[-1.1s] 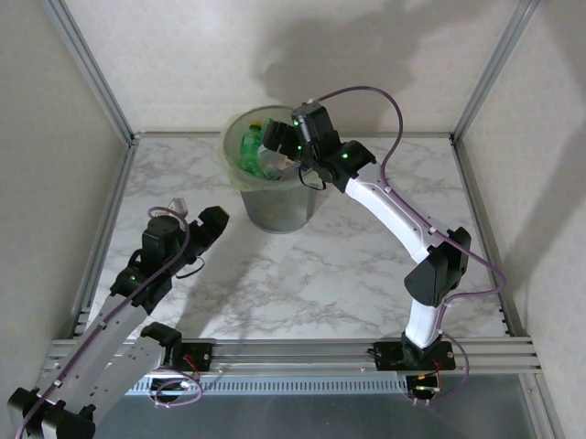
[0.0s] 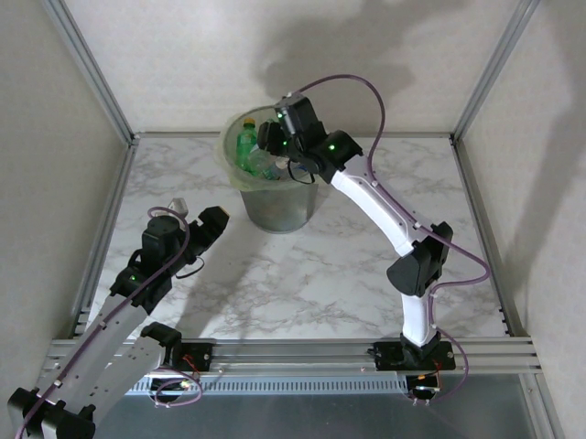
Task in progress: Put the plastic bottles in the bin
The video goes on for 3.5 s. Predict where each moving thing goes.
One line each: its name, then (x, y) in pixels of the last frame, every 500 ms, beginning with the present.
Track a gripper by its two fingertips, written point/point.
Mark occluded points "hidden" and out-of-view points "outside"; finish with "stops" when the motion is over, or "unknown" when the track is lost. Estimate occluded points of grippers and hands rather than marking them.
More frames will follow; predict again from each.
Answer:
robot's left gripper: (212, 226)/(224, 212) (212, 226)/(224, 212) (212, 226)/(224, 212) (188, 201)/(209, 182) (138, 220)/(169, 200) (134, 232)/(162, 211) (154, 220)/(184, 207) (155, 218)/(186, 206)
robot's right gripper: (264, 135)/(279, 139) (257, 153)/(270, 154) (268, 147)/(283, 149) (301, 131)/(337, 136) (388, 205)/(424, 216) (417, 232)/(448, 248) (403, 210)/(434, 218) (400, 210)/(431, 217)

